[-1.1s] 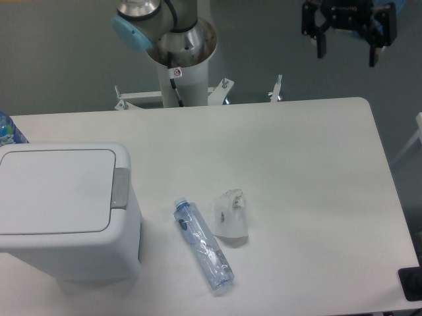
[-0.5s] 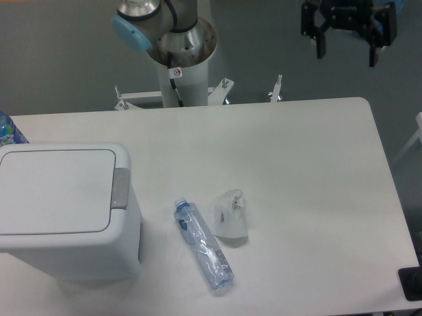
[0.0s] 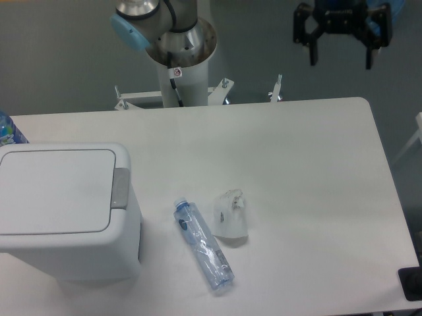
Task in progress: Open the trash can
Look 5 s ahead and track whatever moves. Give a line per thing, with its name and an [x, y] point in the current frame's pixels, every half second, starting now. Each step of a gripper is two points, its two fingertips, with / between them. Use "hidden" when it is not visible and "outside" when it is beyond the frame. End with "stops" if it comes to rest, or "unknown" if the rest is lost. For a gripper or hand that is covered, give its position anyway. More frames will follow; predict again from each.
white trash can lid: [55, 192] [55, 192] [55, 192] [55, 192] [55, 192] [55, 192] [55, 192] [55, 192] [55, 192] [51, 189] [12, 169]
gripper: [362, 78]/[311, 75] [332, 105]/[279, 110] [289, 131]/[237, 139] [247, 157]/[194, 162] [216, 175]/[163, 177] [196, 188]/[145, 191] [186, 194]/[135, 197] [177, 201]/[126, 204] stops

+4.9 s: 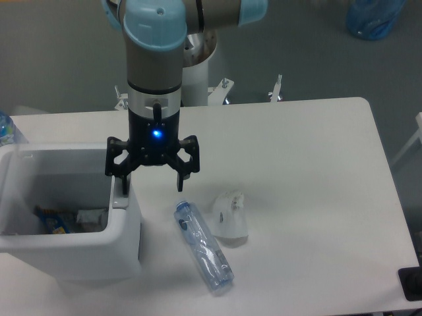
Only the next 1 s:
white trash can lid: [13, 168] [4, 175] [4, 177]
gripper: [174, 202]/[124, 205] [175, 202]/[124, 205] [201, 200]/[148, 202]

